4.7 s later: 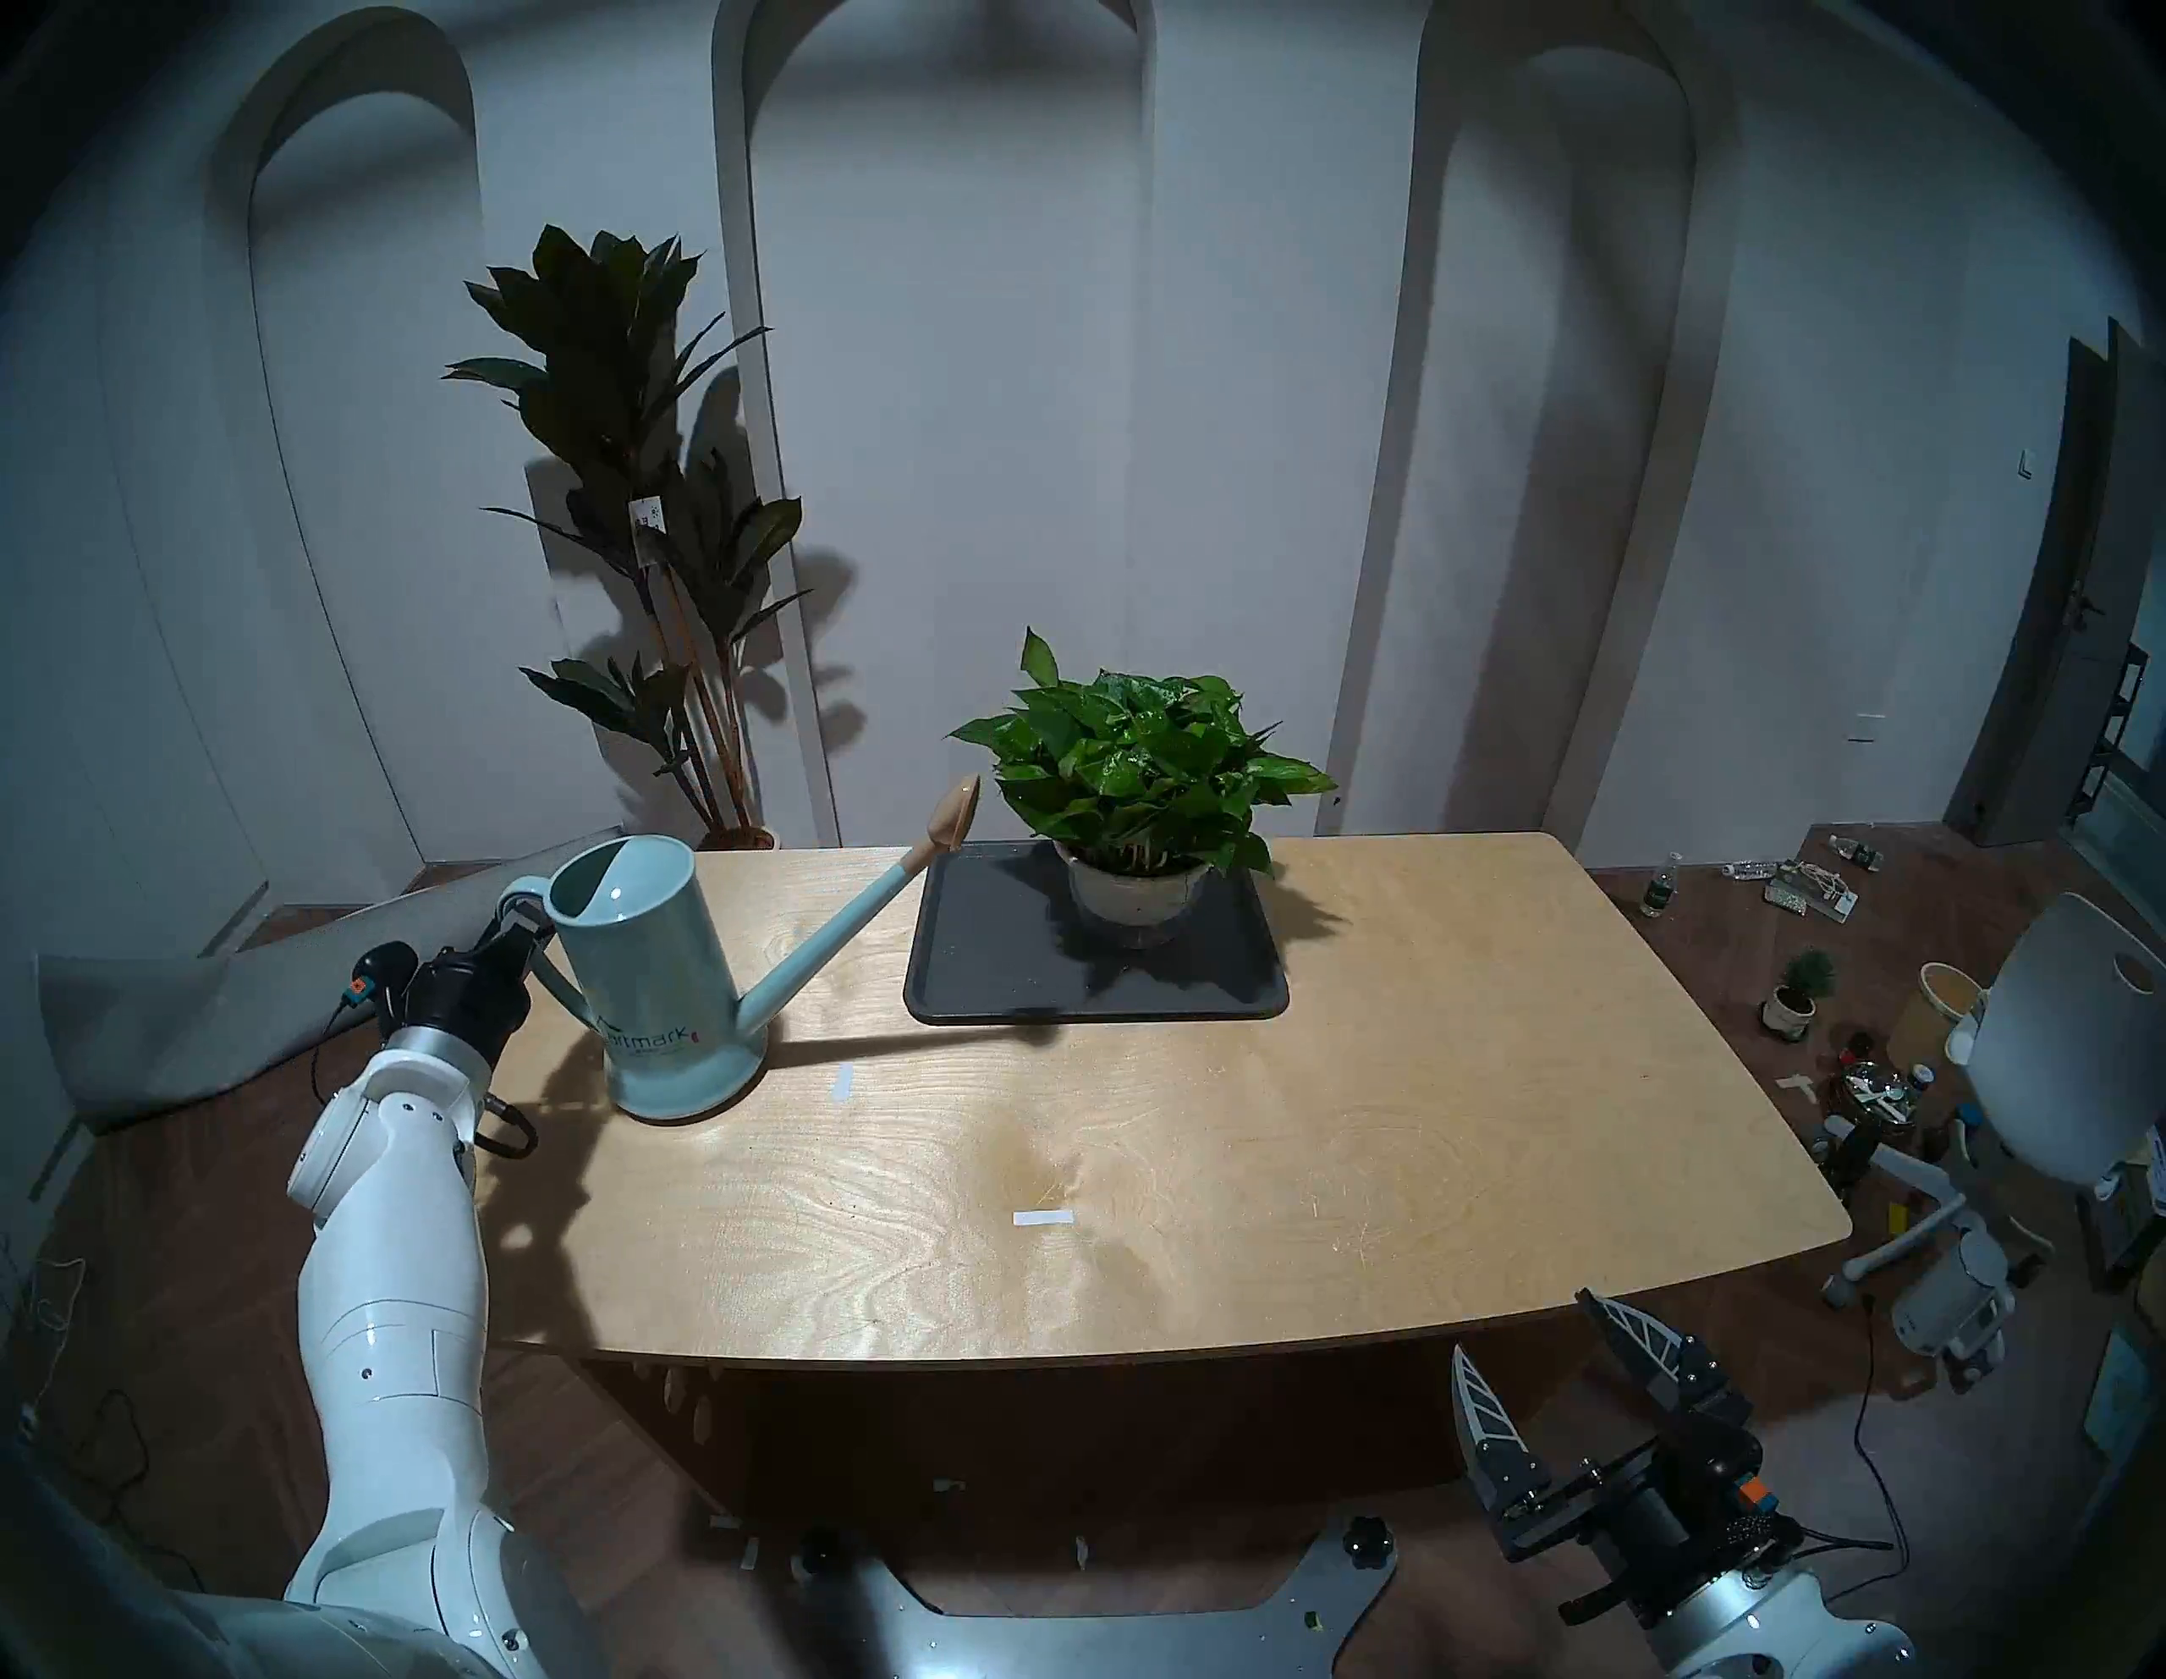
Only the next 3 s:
light blue watering can: [697, 968] [726, 982] [755, 995] stops
robot's left gripper: [511, 906]/[515, 902] [532, 925]/[536, 922] [560, 917]/[581, 911] [537, 973]/[615, 980] [429, 1058]/[513, 1077] [495, 1238]/[566, 1251] [562, 1279]/[630, 1308]
robot's right gripper: [1574, 1279]/[1464, 1329] [1574, 1278]/[1464, 1329] [1574, 1278]/[1464, 1329] [1574, 1278]/[1464, 1329] [1574, 1279]/[1464, 1329] [1588, 1237]/[1475, 1283] [1587, 1106]/[1468, 1151]

